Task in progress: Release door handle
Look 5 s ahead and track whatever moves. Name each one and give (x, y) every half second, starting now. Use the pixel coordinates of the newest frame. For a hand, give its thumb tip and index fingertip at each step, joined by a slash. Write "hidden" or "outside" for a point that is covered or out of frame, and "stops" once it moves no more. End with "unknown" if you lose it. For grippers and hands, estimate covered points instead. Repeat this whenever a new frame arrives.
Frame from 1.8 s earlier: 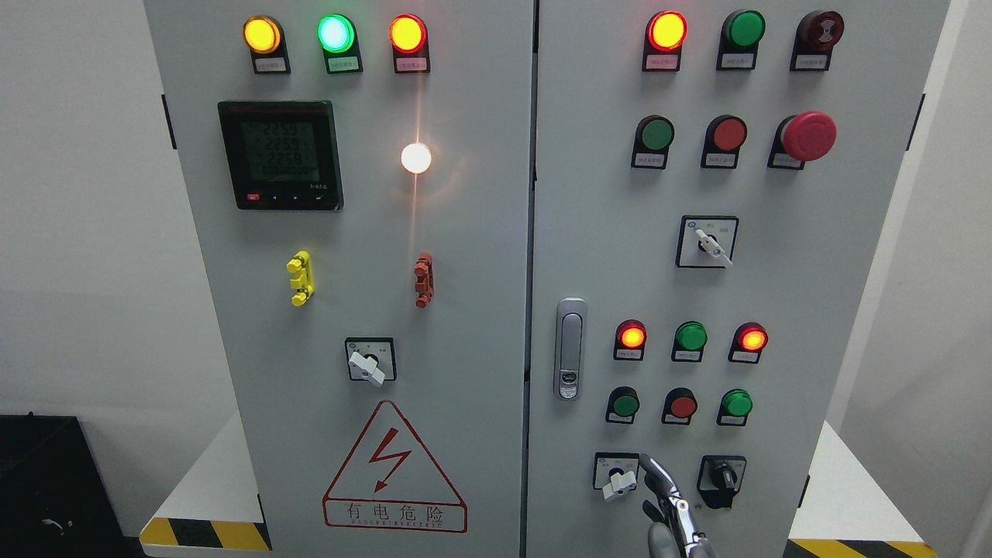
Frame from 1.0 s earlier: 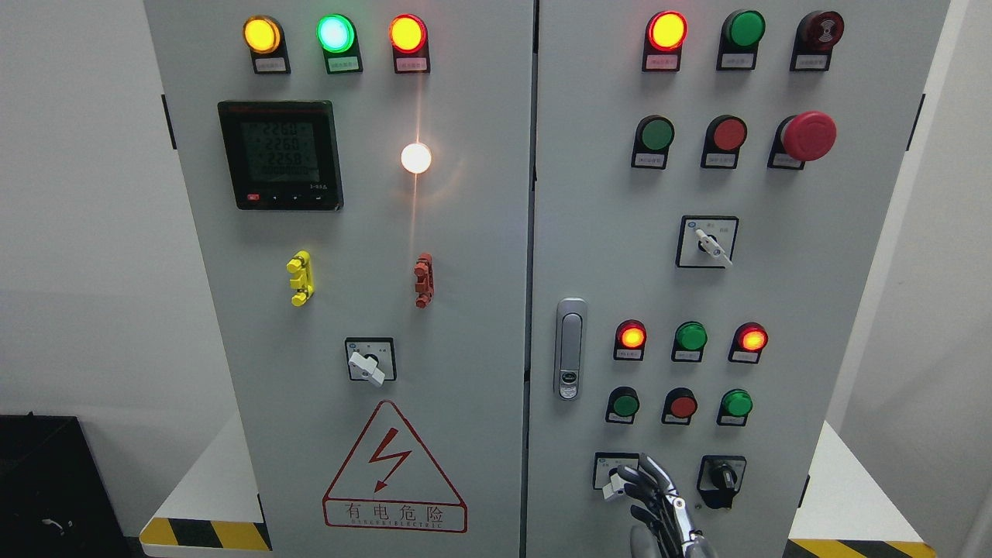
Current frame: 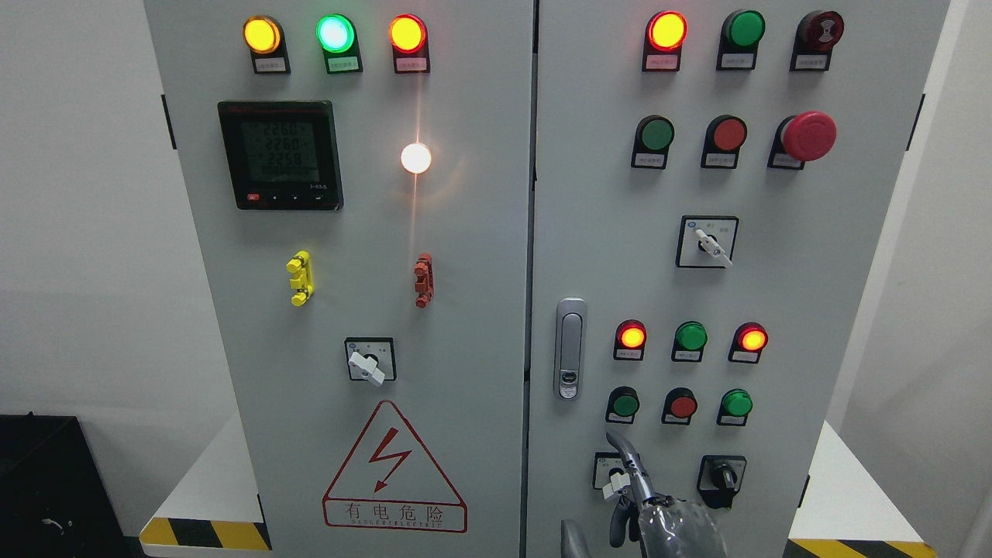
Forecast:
right robot hand: (569, 524)/(611, 432) (558, 508)/(595, 418) (552, 479)/(590, 394) (541, 466)/(575, 383) (531, 466)/(564, 382) (529, 463)/(563, 381) (531, 460)/(565, 377) stops

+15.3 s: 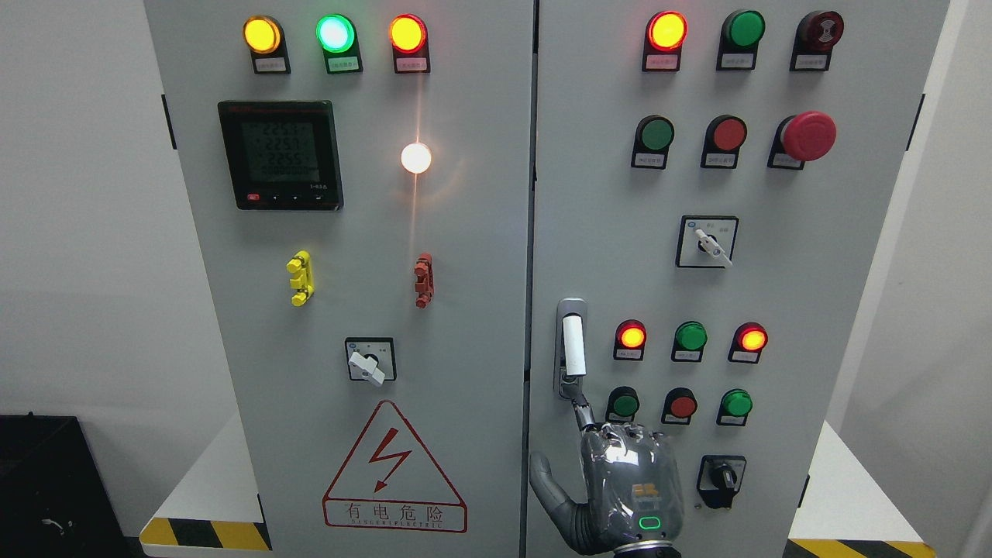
right robot hand: (538, 456)/(567, 386) (539, 453)/(570, 387) (542, 471)/(572, 414) (546, 501)/(575, 459) (549, 518)/(584, 489) (552, 535)/(592, 519) (549, 516)/(600, 535) (544, 482)/(597, 499) (546, 442)/(599, 458) (548, 401)/(601, 417) (548, 381)/(600, 396)

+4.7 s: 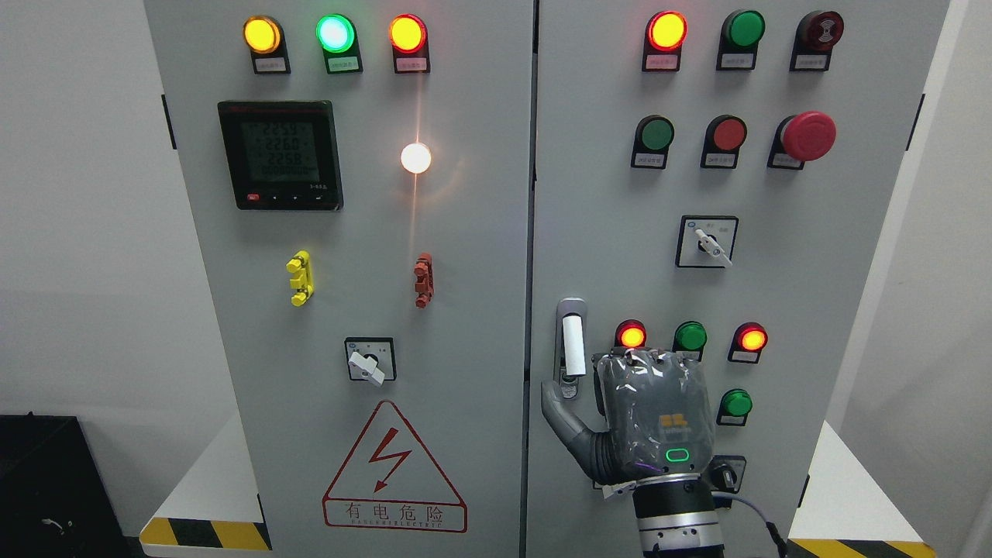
right robot hand: (549, 384)/(601, 400) (548, 378)/(600, 393) (548, 372)/(598, 386) (549, 369)/(597, 382) (552, 368)/(599, 382) (556, 367)/(601, 383) (558, 367)/(605, 383) (559, 366)/(607, 383) (564, 364)/(613, 381) stops

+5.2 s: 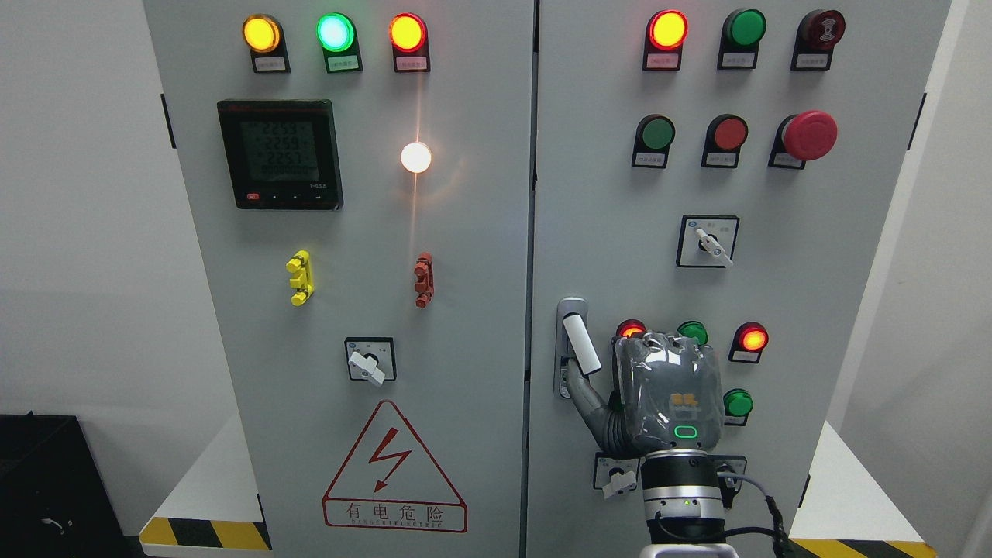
right robot hand: (572, 363)/(620, 378) (576, 362)/(624, 375) (580, 361)/(628, 372) (582, 360)/(627, 365) (584, 359)/(625, 359) (587, 357)/(625, 355) (591, 355)/(626, 353) (594, 352)/(629, 352) stops

